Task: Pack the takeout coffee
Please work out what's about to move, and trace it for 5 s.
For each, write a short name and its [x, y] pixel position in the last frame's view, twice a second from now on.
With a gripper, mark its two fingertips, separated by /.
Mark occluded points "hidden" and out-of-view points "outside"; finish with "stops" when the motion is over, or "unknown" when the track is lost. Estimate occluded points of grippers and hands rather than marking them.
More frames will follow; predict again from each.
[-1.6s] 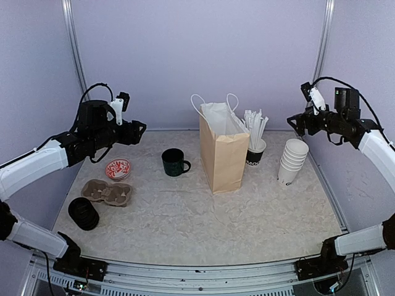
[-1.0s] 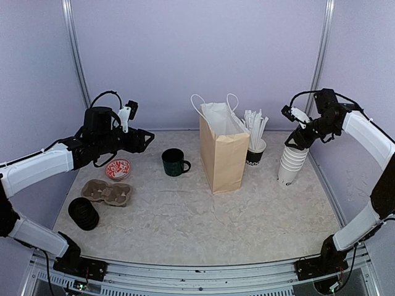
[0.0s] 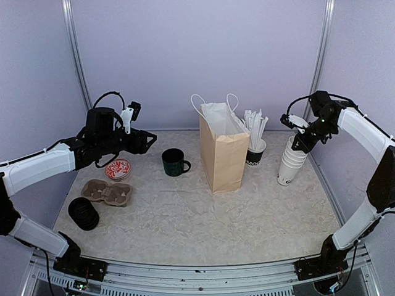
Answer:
white paper cup: [294, 150] [294, 134] [293, 119] [257, 179] [228, 207] [207, 222] stops
black cup lid: [81, 209] [81, 209] [81, 209] [81, 209] [81, 209] [81, 209] [81, 209] [81, 209] [92, 195] [118, 167] [159, 140]
robot's left gripper: [141, 134]/[156, 138] [142, 134]/[156, 138] [139, 133]/[154, 137] [129, 147]/[143, 147] [105, 185]/[121, 184] [86, 194]/[101, 190] [84, 201]/[95, 198] [87, 203]/[93, 202] [89, 200]/[91, 200] [115, 166]/[116, 166] [180, 133]/[180, 133]
robot's right gripper: [293, 148]/[293, 148] [294, 134]/[294, 134] [297, 118]/[297, 118] [268, 178]/[268, 178] [220, 217]/[220, 217] [210, 231]/[208, 227] [216, 226]/[210, 212] [218, 223]/[213, 210] [219, 223]/[213, 210] [217, 201]/[213, 187] [230, 149]/[229, 136]

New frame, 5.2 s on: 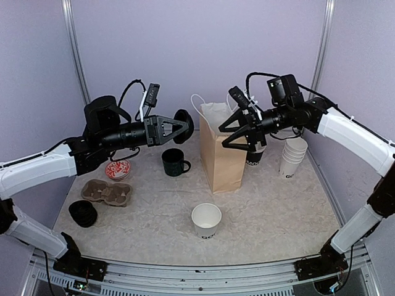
black cup lid: [183, 126] [188, 120] [190, 118] [193, 121] [195, 124] [198, 129] [205, 152] [212, 185] [215, 206] [213, 214] [211, 214]
robot's left gripper: [187, 126]/[187, 126] [188, 119]/[188, 119] [188, 119]/[188, 119] [192, 123]/[191, 123] [194, 125]/[193, 125] [197, 126]/[195, 128] [167, 133]/[173, 136] [163, 174]/[172, 177] [175, 209]/[182, 213] [184, 217]/[191, 220] [187, 218]/[193, 221]
robot's right gripper: [224, 144]/[221, 129] [211, 131]/[203, 119] [200, 125]/[193, 116] [199, 124]/[192, 116] [199, 128]/[191, 120] [200, 129]/[195, 122] [217, 146]/[215, 130] [225, 193]/[218, 170] [222, 216]/[213, 194] [222, 222]/[212, 201] [219, 219]/[210, 198]

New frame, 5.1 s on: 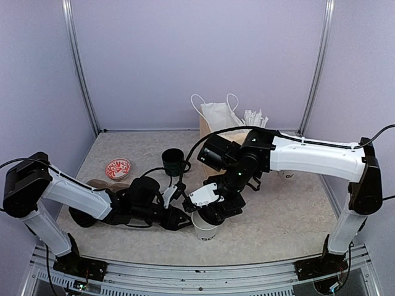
robot's left gripper: [187, 219]/[193, 222] [187, 219]/[193, 222] [184, 218]/[190, 221] [185, 229]/[191, 232] [189, 228]/[195, 231] [191, 229]/[196, 231] [191, 228]/[197, 231] [182, 219]/[190, 222] [190, 203]/[201, 206] [193, 209]/[202, 212] [195, 212]/[202, 214]
robot's right gripper: [218, 220]/[209, 200] [216, 224]/[205, 202] [218, 223]/[207, 202] [217, 221]/[205, 200] [217, 225]/[205, 204] [218, 225]/[205, 205] [216, 226]/[202, 203] [226, 202]/[220, 175] [235, 205]/[237, 189] [227, 210]/[228, 200] [223, 216]/[223, 208]

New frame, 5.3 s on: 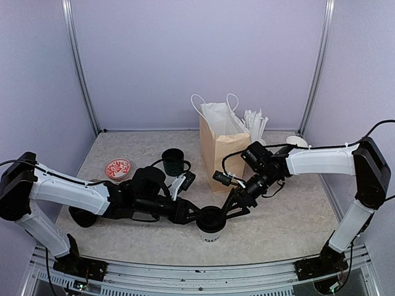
robot's left gripper: [198, 213]/[204, 216] [199, 212]/[205, 214] [202, 209]/[208, 213] [202, 209]/[208, 212] [202, 209]/[208, 212] [203, 209]/[208, 212] [203, 209]/[208, 212] [198, 206]/[207, 212] [173, 160]/[187, 165] [161, 153]/[175, 155] [160, 160]/[174, 162]
robot's right gripper: [223, 218]/[223, 211] [223, 218]/[223, 213] [222, 218]/[222, 214] [223, 214]/[224, 209] [225, 215]/[226, 211] [225, 216]/[226, 212] [223, 217]/[225, 213] [226, 209]/[227, 197] [228, 210]/[219, 182] [217, 231]/[205, 205] [212, 231]/[203, 210]

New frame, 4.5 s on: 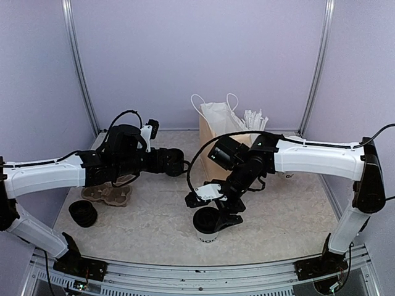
white paper cup: [208, 225] [208, 226] [216, 226] [261, 198] [287, 194] [311, 190] stops
black cup lid: [208, 220] [208, 221] [216, 221] [263, 190] [289, 186] [314, 182] stops
robot's left gripper: [160, 155]/[175, 156] [160, 160]/[174, 162] [160, 160]/[174, 161] [165, 149]/[180, 150] [166, 145]/[181, 146] [165, 145]/[179, 146] [164, 144]/[178, 146] [163, 147]/[177, 148] [162, 150]/[176, 151] stops
robot's right gripper: [216, 231]/[204, 205] [213, 231]/[203, 210] [218, 229]/[210, 211] [262, 198]/[261, 181] [294, 184]/[299, 171] [311, 184]/[319, 175] [312, 173]/[322, 162] [302, 142]/[308, 135] [289, 144]/[292, 140] stops

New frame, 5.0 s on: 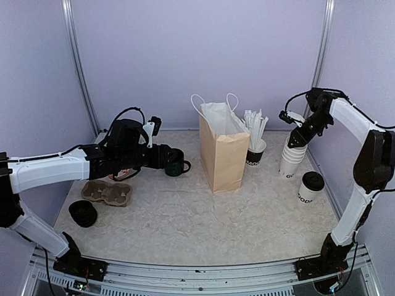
white paper cup: [293, 150] [293, 150] [295, 147] [298, 137] [298, 130] [295, 133] [278, 171] [246, 202] [218, 220] [212, 224] [212, 225]
stack of white paper cups: [292, 159] [292, 159] [292, 158] [295, 147] [293, 149] stops
robot's left gripper: [162, 152]/[176, 154] [162, 153]/[176, 154] [162, 153]/[176, 154] [163, 153]/[176, 155] [164, 154]/[177, 156] [161, 155]/[175, 157] [145, 146]/[160, 147] [139, 150]/[153, 151] [115, 179]/[129, 179] [93, 198]/[109, 199] [85, 207]/[98, 207]
robot's right gripper: [289, 146]/[292, 143] [290, 148]/[292, 146] [293, 142]/[293, 142] [297, 135]/[297, 135] [296, 130]/[296, 130] [298, 116]/[298, 116] [285, 159]/[285, 159] [254, 211]/[254, 211] [223, 224]/[223, 223] [219, 234]/[213, 223] [224, 232]/[216, 217]

